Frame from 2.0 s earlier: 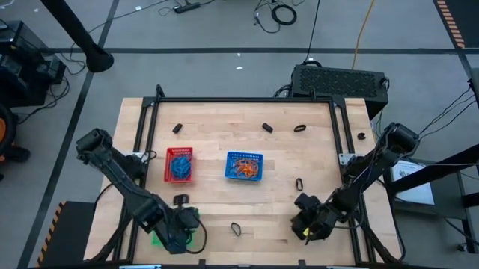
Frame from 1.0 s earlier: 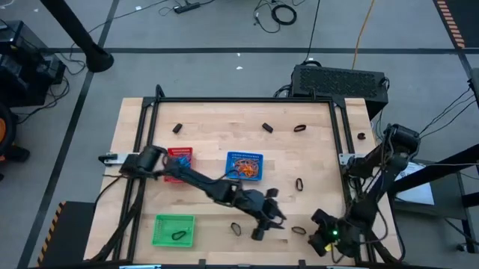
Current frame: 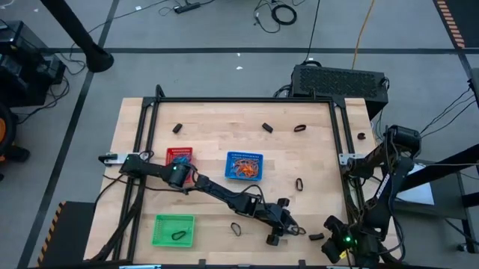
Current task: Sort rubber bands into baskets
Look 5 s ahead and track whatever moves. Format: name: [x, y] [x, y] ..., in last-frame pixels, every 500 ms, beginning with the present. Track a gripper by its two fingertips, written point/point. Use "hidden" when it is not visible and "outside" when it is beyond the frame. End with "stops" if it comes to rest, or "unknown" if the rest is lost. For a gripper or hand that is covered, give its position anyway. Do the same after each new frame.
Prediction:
black rubber band: [299, 231] [299, 230] [300, 231] hidden hidden hidden hidden hidden [162, 222] stops
robot's left gripper: [295, 225]/[293, 233] [294, 228]/[294, 231] [294, 232]/[294, 232] [236, 215]/[236, 215] [177, 224]/[177, 224] [165, 227]/[165, 227] [161, 215]/[159, 221] [170, 224]/[168, 232] [233, 178]/[235, 184] [255, 161]/[257, 165] [246, 161]/[247, 165]
robot's right gripper: [323, 251]/[323, 251] [321, 249]/[321, 249] [320, 244]/[320, 244] [305, 232]/[305, 232] [288, 216]/[288, 216] [271, 210]/[271, 210] [267, 201]/[267, 201] [267, 182]/[267, 182] [296, 138]/[296, 138] [298, 130]/[301, 126] [295, 134]/[296, 133]

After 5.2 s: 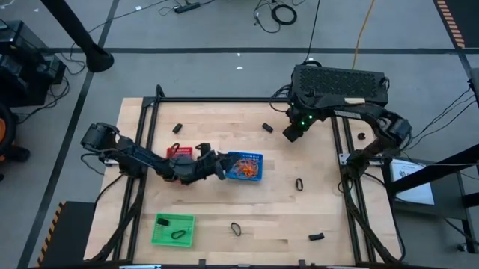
black rubber band: hidden [267, 150] [254, 158] [249, 162] [245, 164] [241, 169] [229, 180] [187, 223] hidden hidden hidden
robot's left gripper: [240, 154]/[242, 156] [243, 156]/[245, 160] [248, 158]/[249, 164] [248, 158]/[249, 164] [248, 161]/[249, 166] [249, 163]/[249, 163] [237, 174]/[237, 174] [190, 225]/[190, 225] [172, 228]/[173, 230] [169, 227]/[170, 230] [166, 223]/[169, 230]
robot's right gripper: [293, 133]/[293, 133] [263, 149]/[263, 149] [251, 155]/[251, 155] [245, 158]/[245, 158] [241, 160]/[241, 160] [242, 166]/[243, 165] [252, 187]/[253, 181] [254, 189]/[256, 183] [252, 184]/[253, 177] [253, 189]/[254, 182] [254, 191]/[255, 184]

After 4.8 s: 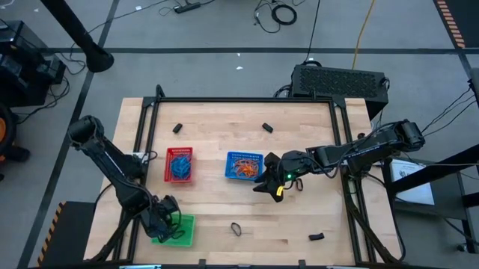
black rubber band: [299, 185] [299, 185] hidden hidden hidden hidden hidden [267, 186] [265, 185] [264, 186] [247, 200]
robot's left gripper: [167, 223]/[170, 229] [179, 224]/[181, 231] [218, 205]/[216, 214] [234, 164]/[236, 171] [237, 156]/[240, 163] [238, 158]/[240, 165] [251, 169]/[253, 175] [259, 183]/[261, 186] [263, 182]/[263, 186] [263, 181]/[263, 182] [255, 198]/[255, 198]
robot's right gripper: [254, 190]/[255, 183] [255, 194]/[256, 187] [257, 202]/[259, 196] [285, 185]/[292, 180] [296, 186]/[303, 182] [299, 188]/[302, 186] [285, 187]/[285, 187] [270, 186]/[270, 186] [265, 183]/[265, 183] [265, 183]/[265, 182] [277, 206]/[279, 200]

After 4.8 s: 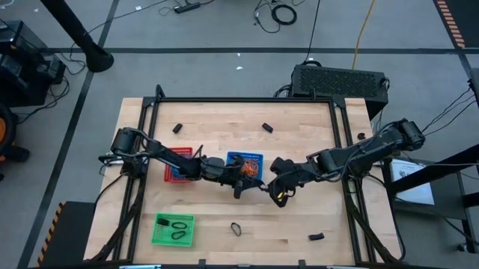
black rubber band: [263, 188] [222, 219] hidden hidden hidden hidden hidden hidden hidden [177, 224] [177, 224]
black rubber band: [317, 237] [317, 237] [317, 237] [317, 237] [317, 237] [317, 237] [318, 237] [317, 235] [298, 217] [277, 196] [265, 179]
black rubber band: [179, 235] [179, 235] [174, 234] [168, 231] hidden hidden [168, 231] stops
green plastic basket: [173, 230] [173, 230] [169, 229] [163, 226] stops
robot's left gripper: [262, 183]/[262, 184] [230, 218]/[230, 218] [189, 234]/[189, 234] [193, 230]/[193, 230] [169, 225]/[169, 225] [173, 229]/[173, 230] [177, 229]/[177, 231] [173, 229]/[176, 236] [182, 215]/[185, 221] [237, 174]/[238, 181] [261, 171]/[261, 179]
robot's right gripper: [266, 191]/[268, 187] [301, 224]/[301, 216] [320, 237]/[315, 229] [325, 237]/[320, 229] [327, 240]/[322, 232] [323, 243]/[318, 235] [321, 239]/[317, 234] [317, 236]/[317, 236] [308, 225]/[308, 225] [276, 203]/[276, 203] [263, 181]/[263, 181]

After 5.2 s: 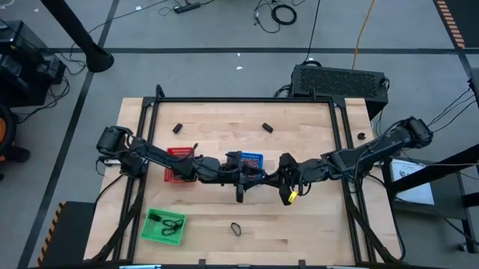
black rubber band: [263, 178] [263, 177] [250, 179] hidden hidden hidden hidden hidden [163, 232] stops
black rubber band: [267, 128] [267, 128] [267, 128] [267, 128] [267, 128] [267, 128] [267, 128] [269, 128] [264, 135] [254, 165] [251, 186]
robot's left gripper: [265, 171]/[266, 179] [266, 173]/[266, 175] [260, 174]/[260, 174] [210, 197]/[210, 197] [174, 222]/[174, 222] [164, 231]/[165, 231] [164, 229]/[164, 229] [161, 225]/[166, 230] [183, 205]/[188, 212] [222, 185]/[225, 194] [243, 185]/[241, 192]
robot's right gripper: [262, 181]/[262, 181] [262, 181]/[262, 181] [264, 178]/[265, 171] [270, 145]/[275, 139] [270, 133]/[274, 127] [268, 131]/[272, 124] [267, 129]/[270, 124] [270, 128]/[270, 128] [261, 131]/[261, 131] [250, 163]/[250, 163] [248, 190]/[248, 190]

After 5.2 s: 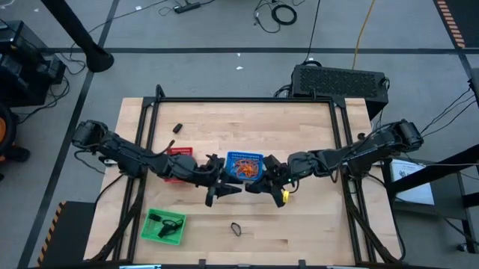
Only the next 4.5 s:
black rubber band: [251, 188] [250, 185] [249, 184] [246, 185] [224, 201] [198, 219] hidden hidden hidden hidden
black rubber band: [236, 229] [236, 229] [236, 229] [236, 229] [236, 229] [236, 229] [236, 229] [235, 225] [233, 218] [231, 212]
robot's left gripper: [243, 183]/[242, 191] [249, 182]/[248, 190] [249, 180]/[249, 185] [248, 183]/[248, 183] [227, 200]/[227, 200] [182, 232]/[182, 232] [166, 230]/[166, 230] [165, 227]/[165, 227] [166, 225]/[167, 230] [199, 202]/[200, 209]
robot's right gripper: [248, 189]/[248, 189] [247, 185]/[247, 185] [248, 185]/[247, 184] [248, 186]/[247, 177] [249, 185]/[248, 174] [243, 189]/[242, 178] [231, 218]/[226, 206] [236, 230]/[232, 219] [237, 223]/[237, 223] [229, 210]/[229, 210]

